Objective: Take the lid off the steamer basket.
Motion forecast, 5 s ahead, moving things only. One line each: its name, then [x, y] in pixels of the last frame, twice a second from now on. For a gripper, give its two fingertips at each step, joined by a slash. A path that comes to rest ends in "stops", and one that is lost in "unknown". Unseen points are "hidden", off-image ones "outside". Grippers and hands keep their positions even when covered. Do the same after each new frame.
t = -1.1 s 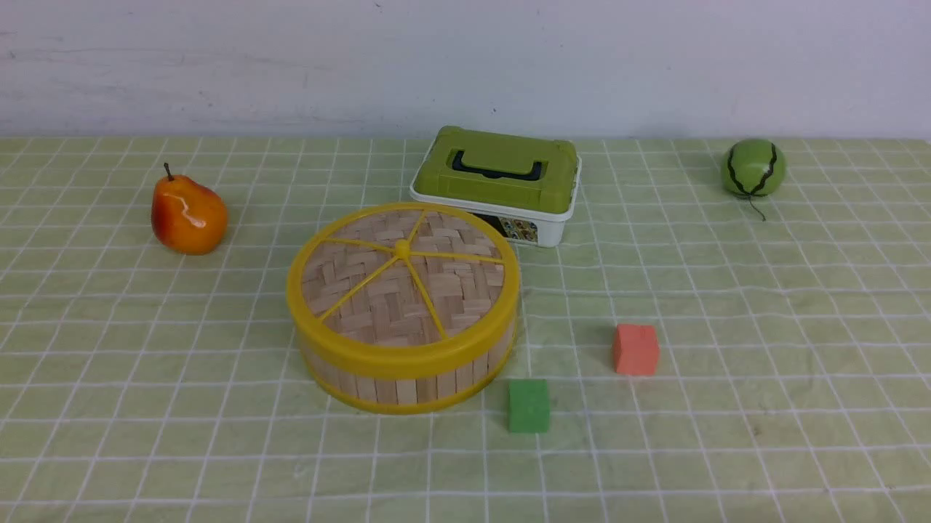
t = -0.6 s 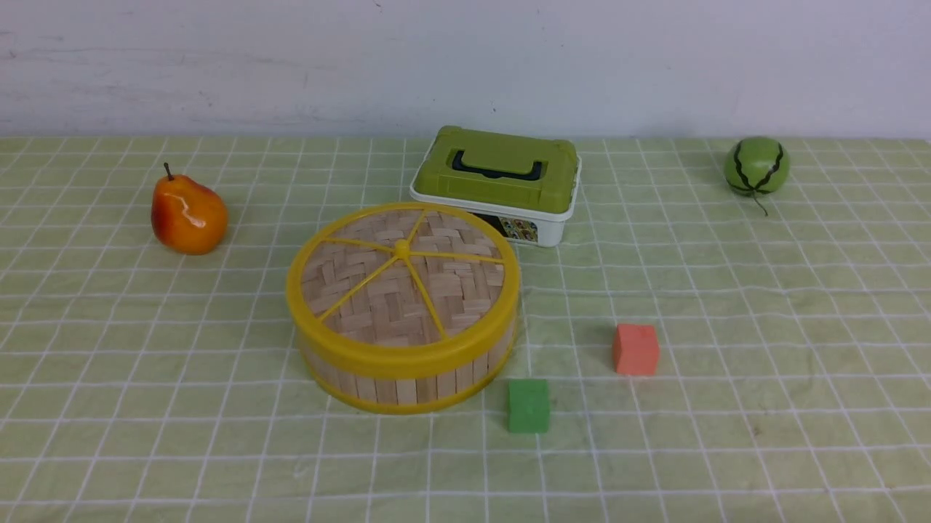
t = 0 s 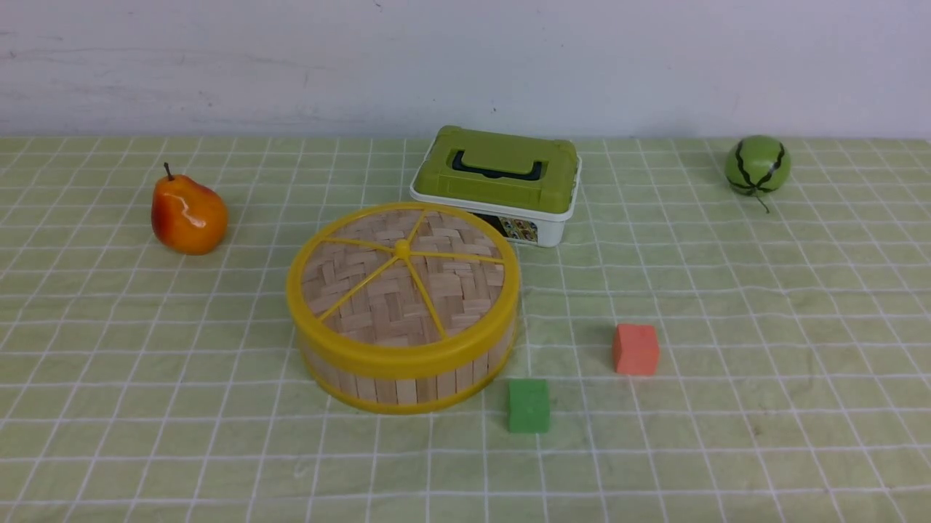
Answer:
woven steamer lid with yellow rim: [403, 285] [403, 285] [403, 285] [403, 285] [403, 285] [403, 285] [360, 290] [280, 301] [200, 312] [171, 329] [179, 340]
small toy watermelon: [758, 164] [762, 163] [769, 165] [782, 167] [804, 171] [826, 175] [838, 178] [841, 179] stops
robot's left gripper: outside outside outside [63, 196]/[63, 196] [343, 195]/[343, 195] [388, 212]/[422, 219] [398, 248]/[414, 252] [357, 139]/[372, 141] [139, 237]/[154, 235] [167, 300]/[181, 299] [124, 237]/[152, 234]

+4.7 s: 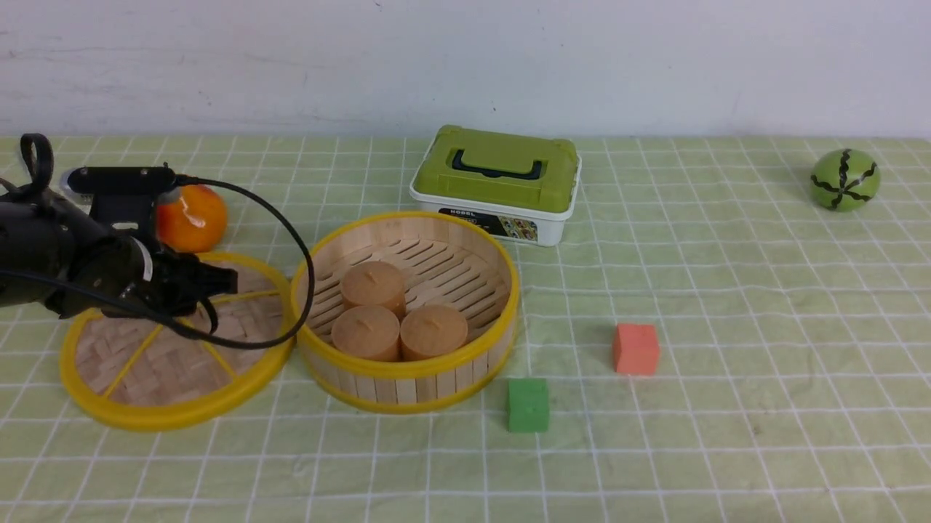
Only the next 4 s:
robot's left gripper: [159, 295]/[192, 295] [94, 97]/[94, 97] [33, 366]/[33, 366] [72, 495]/[72, 495] outside outside stops

